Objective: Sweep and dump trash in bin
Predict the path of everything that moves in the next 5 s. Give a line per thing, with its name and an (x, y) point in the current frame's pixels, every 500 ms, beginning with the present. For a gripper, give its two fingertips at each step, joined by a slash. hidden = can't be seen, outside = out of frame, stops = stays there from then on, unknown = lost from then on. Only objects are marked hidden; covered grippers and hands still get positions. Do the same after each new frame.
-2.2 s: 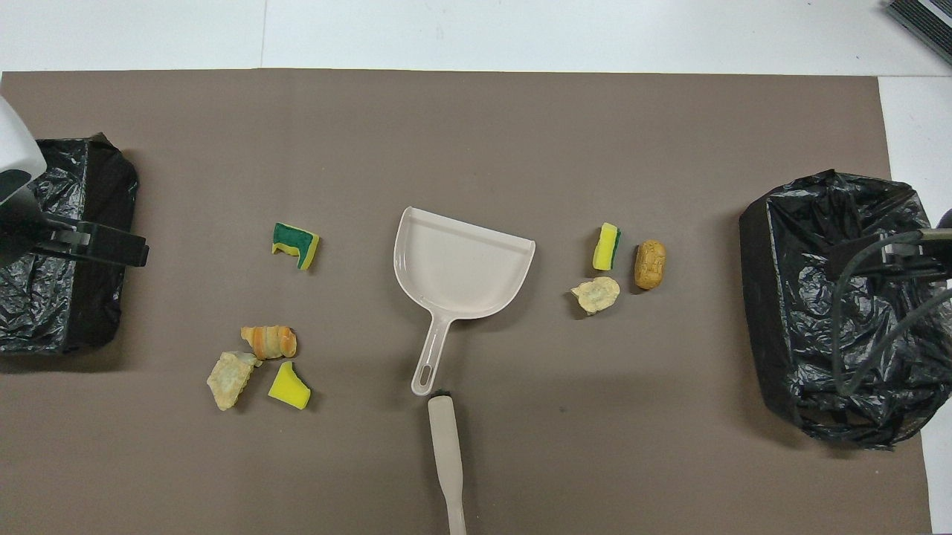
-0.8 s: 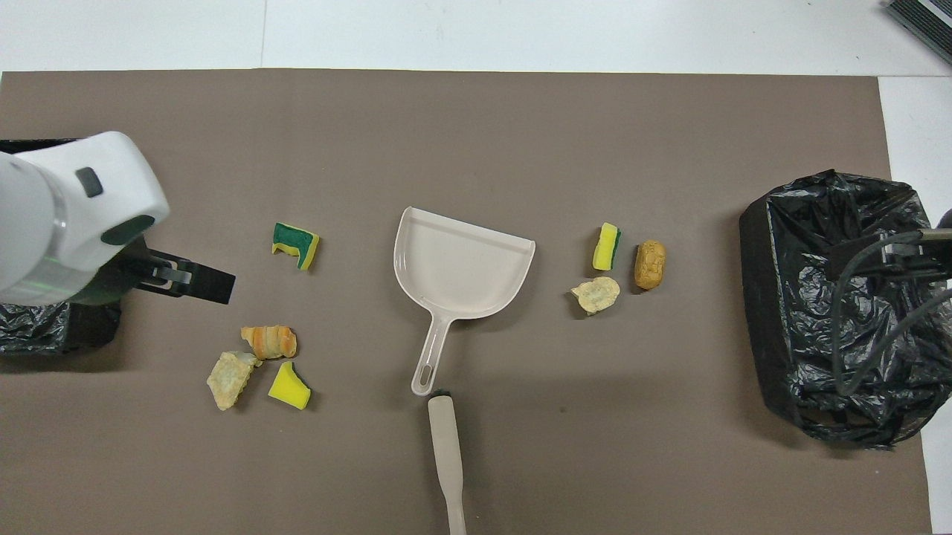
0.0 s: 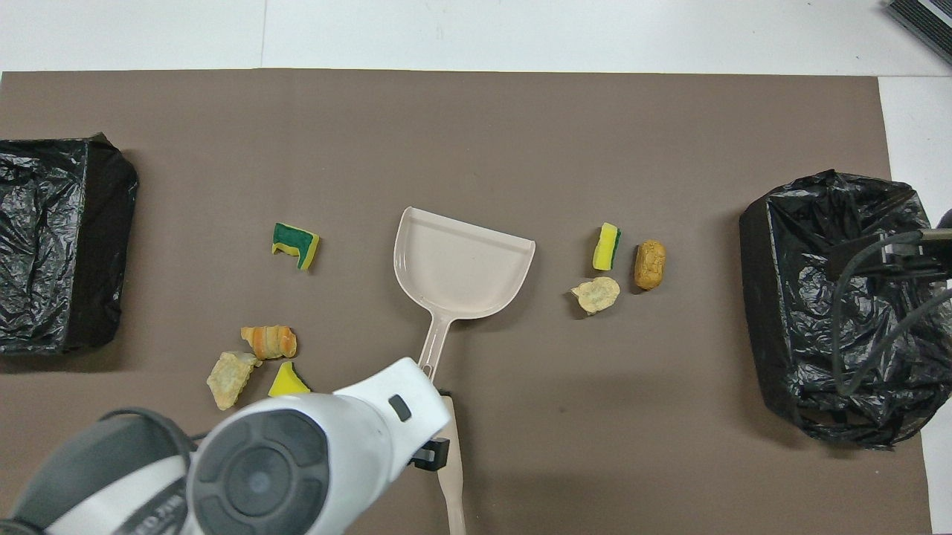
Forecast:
beige dustpan: (460, 278) (460, 278) (460, 278) (460, 278) (460, 278) (460, 278) (460, 278) (460, 278) (460, 278) (464, 266) (480, 248)
beige hand brush: (449, 479) (449, 479) (449, 479) (451, 479) (434, 477) (352, 473) (253, 472) (229, 463) (267, 436) (310, 379) (304, 362)
yellow sponge wedge: (290, 386) (290, 386) (290, 386) (290, 386) (290, 386) (290, 386) (290, 386) (291, 386) hidden hidden (323, 337)
orange croissant tip: (269, 342) (269, 342) (269, 342) (269, 342) (269, 342) (269, 342) (269, 342) (269, 342) (282, 328) (316, 286) (326, 278)
striped croissant chunk with pale side: (231, 377) (231, 377) (231, 377) (231, 377) (231, 377) (231, 377) (231, 377) (231, 377) (244, 362) (277, 316) (291, 293)
robot's left gripper: (422, 440)/(349, 428) (474, 493)/(412, 489) (489, 526)/(430, 523) (474, 525)/(438, 524) (457, 525)/(441, 524) (363, 516)/(345, 518) (266, 509)/(247, 517) (247, 501)/(230, 512) (298, 451)/(285, 464) (338, 400)/(326, 413) (328, 387)/(315, 396)
robot's right gripper: (918, 272)/(832, 270) (918, 272)/(832, 270) (918, 272)/(832, 270) (918, 272)/(832, 270) (902, 266)/(819, 266) (739, 261)/(667, 260) (594, 275)/(530, 263) (483, 319)/(427, 302) (458, 353)/(420, 342) (465, 344)/(446, 342) (547, 303)/(529, 313)

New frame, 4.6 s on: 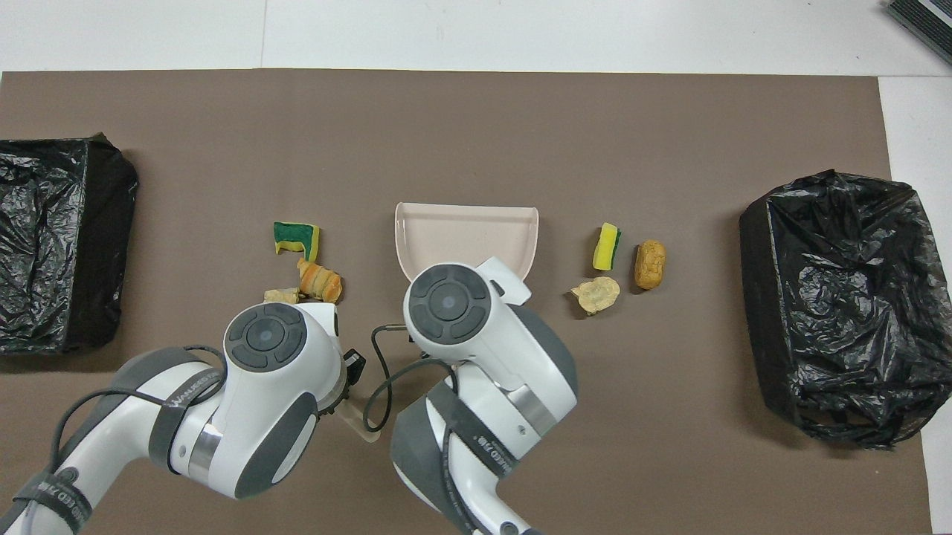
beige dustpan: (464, 265) (482, 246) (495, 277) (503, 313) (495, 322) stops
beige hand brush: (315, 372) (303, 360) (311, 354) (339, 357) (413, 379) (405, 352) (326, 283) (264, 232) (301, 243) (353, 271) (417, 339)
notched green and yellow sponge piece: (297, 239) (300, 238) (314, 231) (327, 224) (327, 224) (327, 224) (327, 224) (327, 224) (353, 237) (394, 258) (459, 311)
yellow sponge wedge: hidden (323, 337) (339, 341) (355, 345) hidden (456, 339) (454, 334) (454, 334) (454, 334) (454, 334) (478, 350)
orange croissant tip: (320, 281) (327, 277) (358, 274) (399, 270) (450, 265) (452, 269) (449, 272) (449, 272) (449, 272) (455, 274) (490, 286)
striped croissant chunk with pale side: (281, 311) (293, 290) (324, 276) (367, 268) (428, 275) (430, 268) (419, 256) (419, 256) (419, 256) (427, 259) (470, 288)
robot's left gripper: (341, 392)/(329, 405) (324, 385)/(310, 394) (306, 376)/(290, 379) (345, 380)/(329, 381) (428, 416)/(412, 414) (411, 378)/(395, 376) (324, 313)/(308, 310) (254, 263)/(239, 258) (277, 258)/(263, 252) (348, 299)/(335, 292) (409, 381)/(395, 374)
robot's right gripper: (474, 339)/(454, 338) (551, 302)/(533, 312) (575, 297)/(566, 315) (583, 317)/(581, 336) (573, 322)/(571, 341) stops

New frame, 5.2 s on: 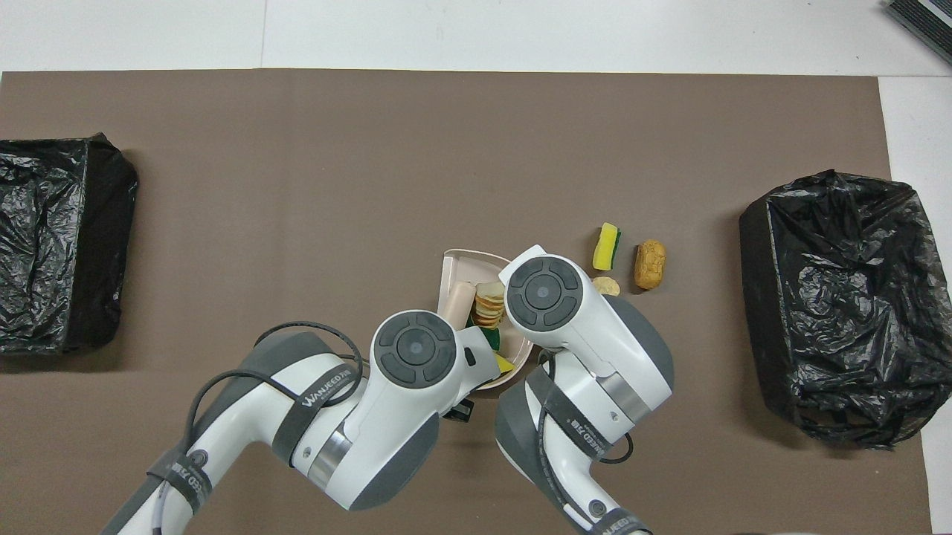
beige dustpan: (498, 320) (494, 305) (492, 303) (499, 300) (503, 310) (503, 312) (504, 311) (518, 305) (553, 290) (620, 268) (766, 251)
beige hand brush: (445, 367) (425, 373) (417, 394) (369, 409) (356, 386) (427, 396) (445, 415) (448, 444) (465, 486) (478, 517) (478, 512)
notched green and yellow sponge piece: (483, 334) (468, 317) (461, 307) (468, 305) (473, 317) (490, 323) (494, 319) (507, 312) (542, 295) (609, 273) (756, 259)
yellow sponge wedge: (497, 361) (490, 344) (488, 345) (492, 342) (497, 353) (504, 356) (512, 351) (530, 343) (569, 327) (641, 307) (791, 294)
orange croissant tip: (506, 293) (494, 278) (492, 275) (499, 271) (500, 280) (501, 282) (502, 280) (516, 273) (551, 256) (615, 232) (757, 215)
striped croissant chunk with pale side: (489, 303) (460, 289) (399, 302) (390, 310) (401, 313) (457, 327) (473, 337) (484, 336) (516, 322) (580, 302) (721, 288)
robot's left gripper: (433, 404)/(418, 398) (435, 403)/(418, 403) (430, 426)/(412, 428) (397, 448)/(379, 452) (371, 406)/(355, 410) (443, 425)/(428, 426) (474, 443)/(457, 442) (448, 461)/(431, 463) (463, 522)/(445, 526) outside outside
robot's right gripper: (575, 318)/(573, 337) (570, 303)/(569, 321) (571, 299)/(569, 318) (579, 292)/(578, 310) (579, 299)/(579, 317) (579, 300)/(579, 318) (581, 299)/(581, 318) (581, 299)/(581, 318) (592, 291)/(593, 310) (706, 247)/(708, 268) (872, 226)/(876, 248)

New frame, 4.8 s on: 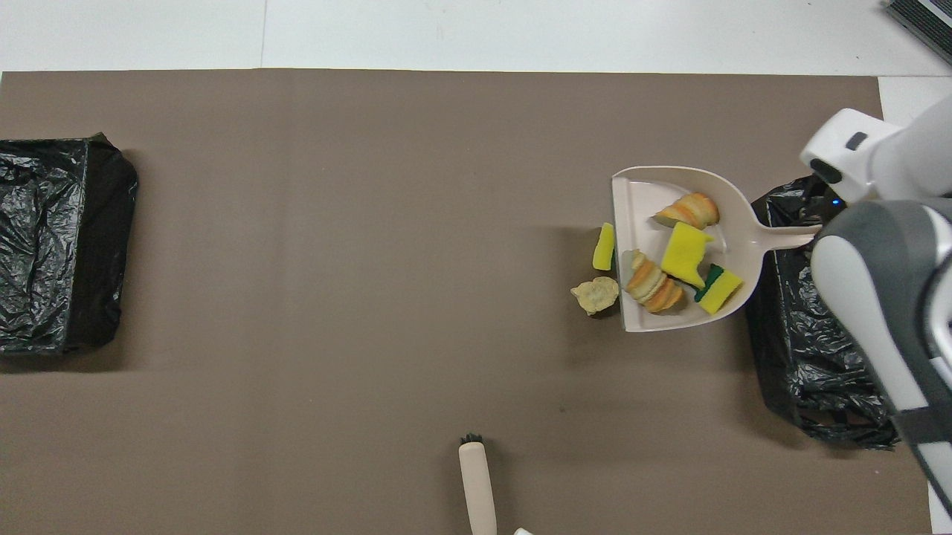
beige dustpan: (695, 247) (856, 257) (915, 274) (933, 294) (939, 295) (804, 257) (672, 222) (565, 220) (480, 238) (463, 242) (463, 242)
beige hand brush: (482, 522) (473, 500) (476, 502) (476, 502) (476, 502) (476, 502) (476, 502) (476, 502) (476, 502) (476, 502) hidden
notched green and yellow sponge piece: (686, 254) (846, 264) (866, 277) (823, 288) (823, 288) hidden hidden (823, 288) stops
yellow sponge wedge: (718, 290) (883, 298) (899, 299) (859, 286) (864, 291) hidden hidden (864, 291) stops
orange croissant tip: (687, 211) (848, 220) (880, 233) (823, 247) (823, 247) hidden hidden (823, 247) stops
striped croissant chunk with pale side: (653, 284) (809, 292) (807, 322) (817, 339) (817, 339) hidden hidden (817, 339) stops
robot's left gripper: outside outside (502, 510)/(444, 513) (469, 438)/(406, 436) (376, 364)/(305, 356) (271, 311)/(194, 301) (224, 288)/(141, 277) (217, 268)/(134, 256) stops
robot's right gripper: (795, 227)/(798, 249) outside outside outside outside outside (755, 283)/(738, 299) (611, 295)/(591, 302) (492, 311)/(473, 312) (480, 305)/(450, 304) (496, 338)/(437, 339)

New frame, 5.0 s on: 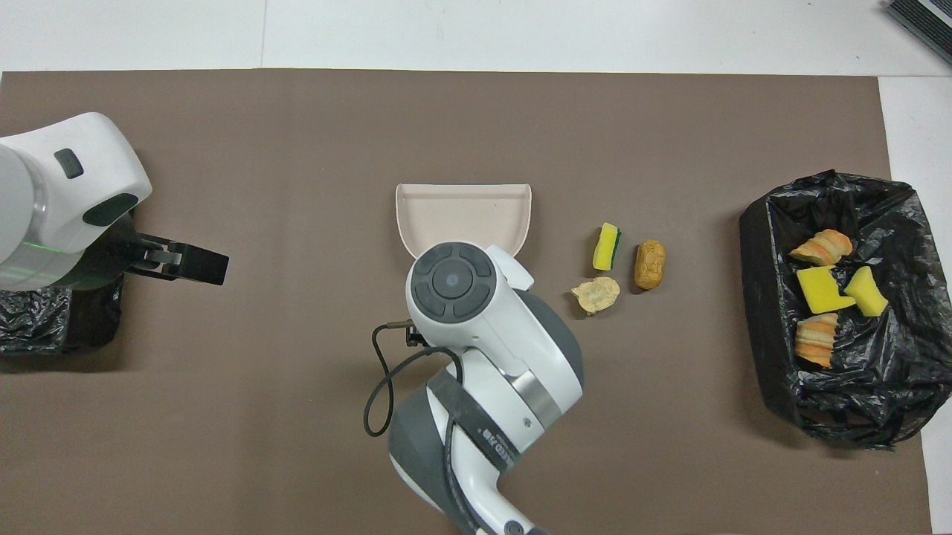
beige dustpan: (463, 242) (463, 242) (463, 242) (463, 242) (467, 242) (441, 248) (416, 262) (420, 277) (436, 288) stops
beige hand brush: hidden (476, 502) (476, 502) (476, 502) (483, 499) (528, 472) (616, 404) (695, 332) (710, 300) (639, 313) (552, 333)
yellow sponge piece with green edge: (605, 247) (605, 247) (605, 247) (605, 247) (605, 247) (605, 247) (605, 247) (605, 247) (604, 246) (585, 245) (510, 252)
brown oval nugget: (650, 265) (650, 265) (650, 265) (650, 265) (650, 265) (650, 265) (650, 265) (650, 265) (643, 267) (602, 277) (524, 290)
pale bread scrap: (597, 294) (597, 294) (597, 294) (597, 294) (597, 294) (597, 294) (597, 294) (597, 294) (594, 295) (576, 304) (524, 330)
robot's left gripper: (215, 270)/(133, 256) (315, 254)/(242, 234) (462, 291)/(403, 280) (480, 312)/(425, 305) (472, 305)/(443, 301) (409, 314)/(392, 305) (348, 311)/(334, 297) (346, 319)/(337, 302) (362, 318)/(357, 299) stops
robot's right gripper: (496, 339)/(437, 340) (496, 446)/(436, 444) outside outside outside (523, 533)/(506, 530) (620, 458)/(603, 456) (729, 365)/(711, 367) (735, 334)/(718, 337) (656, 347)/(640, 350) (561, 371)/(545, 372)

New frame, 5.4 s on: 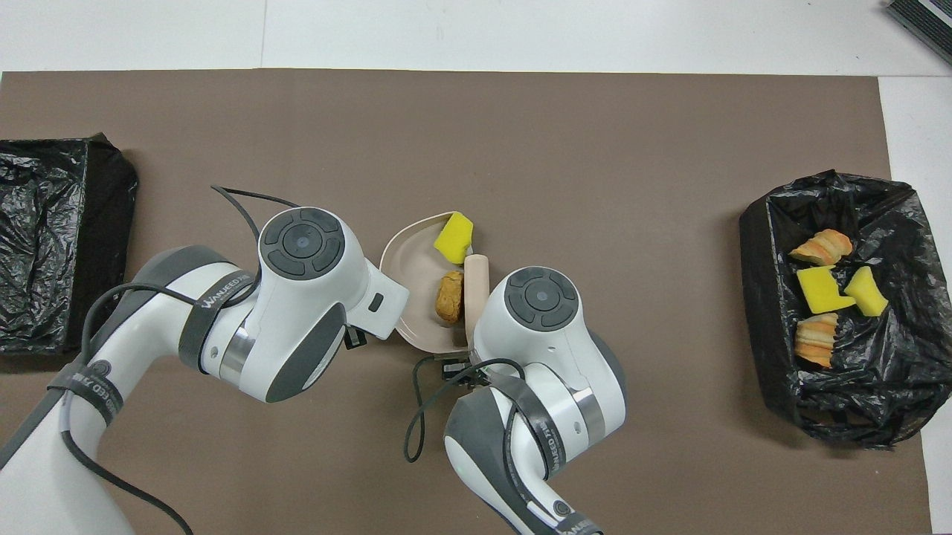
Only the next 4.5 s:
beige dustpan: (425, 287) (413, 286) (420, 293) (446, 317) (432, 321) (417, 325) (386, 302) (270, 262) (94, 238) (18, 228)
beige hand brush: (478, 340) (471, 340) (532, 339) (573, 371) (531, 379) (491, 383) (523, 374) (508, 399) (469, 451) (463, 459)
yellow sponge piece with green edge: (454, 236) (438, 234) (443, 243) (470, 267) (459, 271) (448, 275) (415, 250) (302, 206) (128, 177) (28, 175)
brown oval nugget: (449, 297) (417, 299) (413, 305) (434, 329) (419, 333) (405, 336) (373, 312) (256, 277) (83, 258) hidden
pale bread scrap: hidden hidden (508, 320) (516, 331) (483, 332) (452, 331) (419, 307) (297, 276) (133, 253) (31, 244)
robot's left gripper: (353, 316)/(347, 298) (337, 310)/(333, 292) (342, 315)/(339, 296) (362, 333)/(361, 314) (356, 340)/(354, 321) (340, 342)/(337, 323) (305, 319)/(303, 300) (177, 286)/(175, 265) outside outside
robot's right gripper: (490, 381)/(474, 382) (479, 388)/(463, 389) (550, 384)/(533, 385) (590, 411)/(574, 413) (498, 427)/(483, 428) (501, 426)/(485, 427) (544, 423)/(527, 425) (528, 442)/(511, 444) (480, 501)/(464, 502) (474, 502)/(457, 503)

